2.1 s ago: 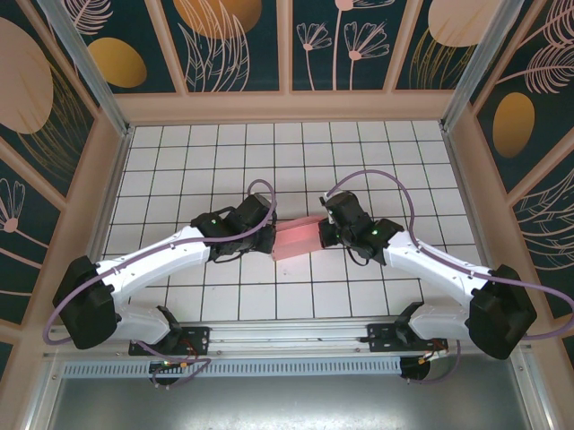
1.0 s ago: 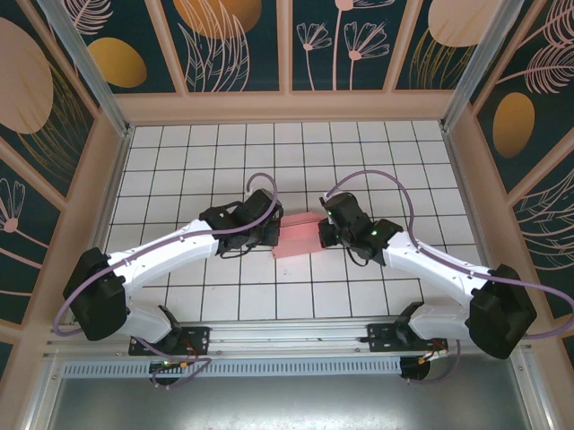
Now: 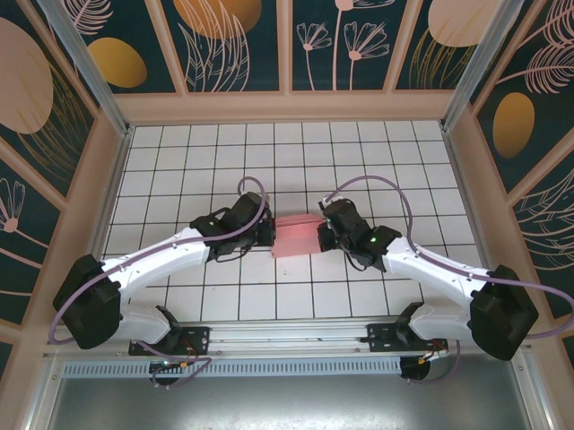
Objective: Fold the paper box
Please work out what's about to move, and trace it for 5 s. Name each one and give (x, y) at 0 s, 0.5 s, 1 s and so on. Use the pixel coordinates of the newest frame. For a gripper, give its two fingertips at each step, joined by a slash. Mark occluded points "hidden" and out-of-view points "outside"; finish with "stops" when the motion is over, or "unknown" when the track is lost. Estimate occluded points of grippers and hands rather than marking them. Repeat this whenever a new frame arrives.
robot's left gripper: (272, 232)/(272, 232) (271, 235)/(271, 235) (267, 237)/(267, 237) (266, 239)/(266, 239) (266, 239)/(266, 239) (266, 239)/(269, 239) (263, 245)/(279, 245) (265, 230)/(282, 228) (268, 240)/(276, 238) stops
robot's right gripper: (324, 228)/(324, 228) (324, 230)/(324, 230) (322, 227)/(322, 227) (322, 230)/(323, 230) (314, 228)/(332, 224) (309, 215)/(328, 212) (311, 221)/(330, 218) (311, 222)/(330, 219) (312, 220)/(330, 218) (322, 222)/(335, 222) (329, 231)/(330, 231)

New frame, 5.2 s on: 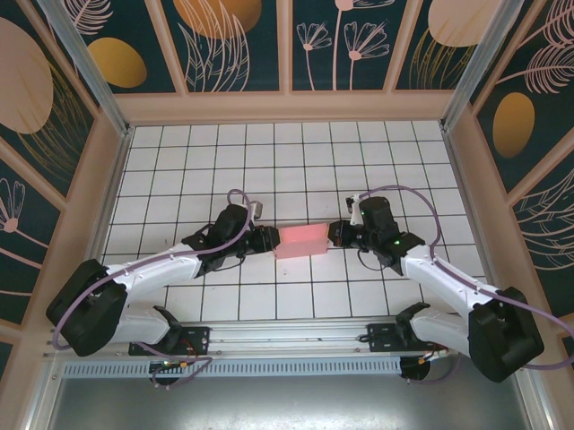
pink paper box: (301, 241) (301, 241) (301, 241) (302, 240) (304, 240) (306, 239) (309, 240) (310, 240) (310, 240) (305, 233) (297, 221)
robot's left gripper: (272, 238)/(278, 237) (268, 239)/(281, 237) (267, 232)/(279, 230) (274, 235)/(275, 235) (266, 228)/(282, 227) (289, 191)/(305, 211) (319, 208)/(325, 231) (325, 211)/(329, 231) (325, 211)/(330, 233) (321, 221)/(323, 234) (305, 209)/(306, 223)
robot's right gripper: (329, 230)/(329, 230) (328, 229)/(334, 231) (328, 228)/(333, 229) (330, 227)/(331, 227) (325, 223)/(339, 227) (342, 210)/(359, 216) (355, 224)/(372, 232) (356, 229)/(372, 237) stops

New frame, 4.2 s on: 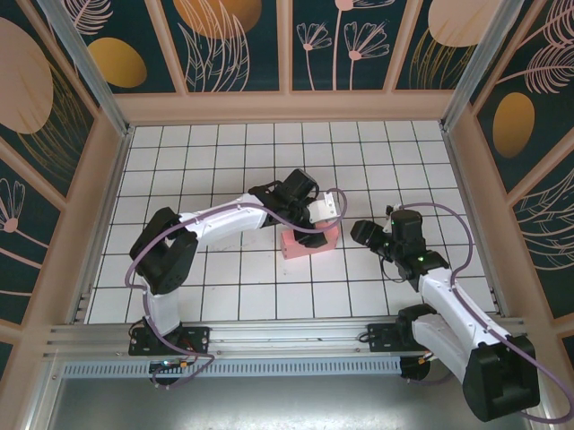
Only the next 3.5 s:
pink paper box: (309, 240) (302, 228) (294, 216) (290, 211) stops
robot's left gripper: (321, 219)/(325, 239) (318, 217)/(320, 230) (300, 210)/(300, 223) (304, 200)/(305, 229) (275, 181)/(295, 209) (189, 191)/(223, 199) (158, 200)/(191, 198) (154, 198)/(186, 193)
robot's right gripper: (355, 228)/(372, 237) (355, 229)/(372, 238) (355, 230)/(371, 238) (355, 229)/(372, 237) (359, 216)/(384, 223) (393, 201)/(423, 210) (400, 198)/(429, 208) (386, 191)/(416, 195)

